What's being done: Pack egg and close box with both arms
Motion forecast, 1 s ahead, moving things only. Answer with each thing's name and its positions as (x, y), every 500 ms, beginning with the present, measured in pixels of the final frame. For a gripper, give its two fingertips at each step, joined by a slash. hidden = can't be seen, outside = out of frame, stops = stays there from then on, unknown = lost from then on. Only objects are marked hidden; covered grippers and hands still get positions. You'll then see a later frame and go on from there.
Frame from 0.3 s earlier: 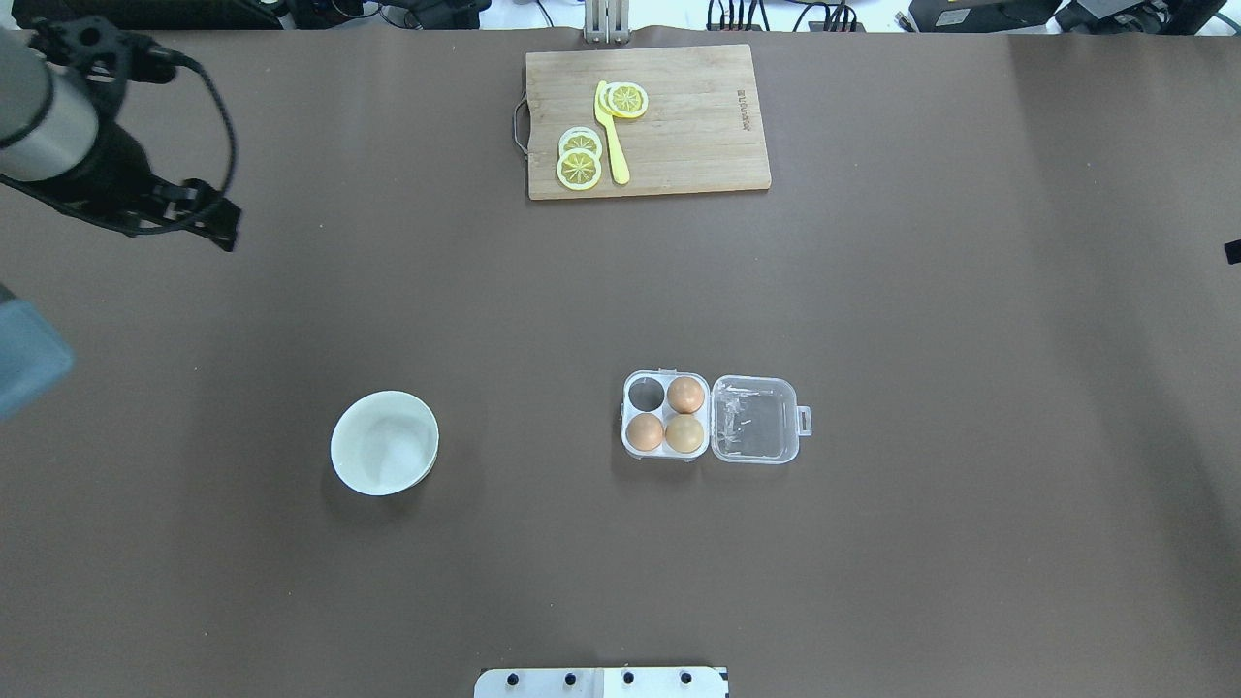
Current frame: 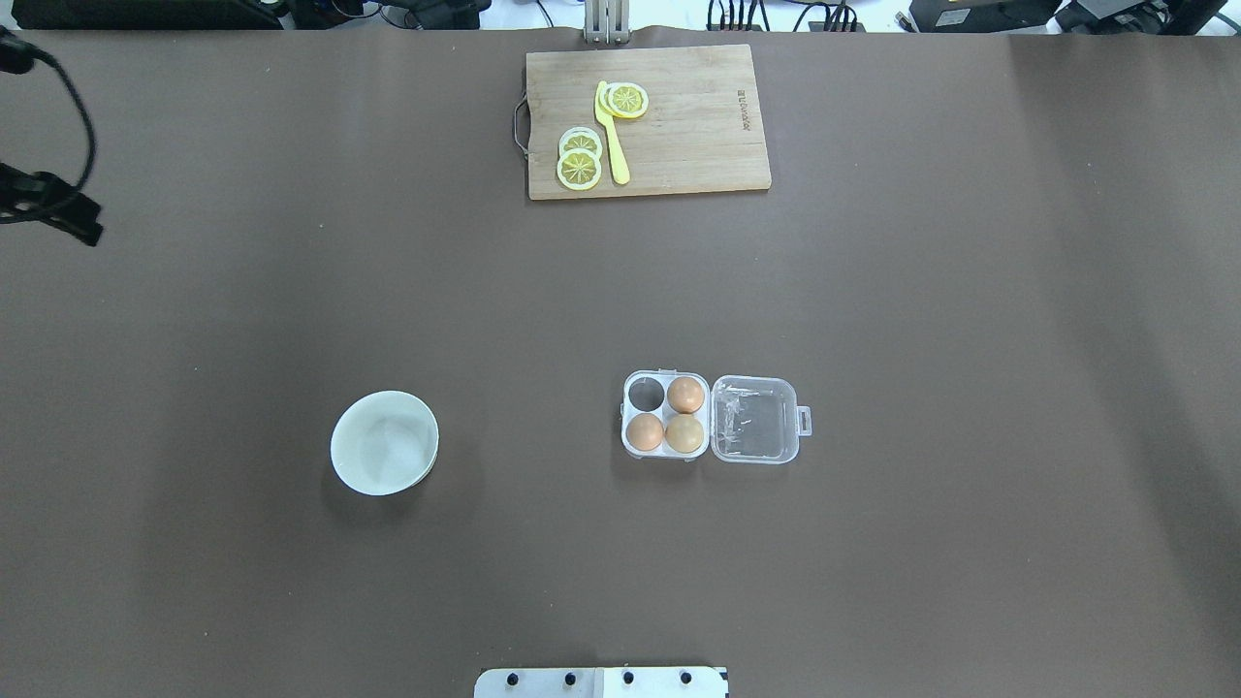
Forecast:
robot's left gripper: outside/(80, 242) outside outside

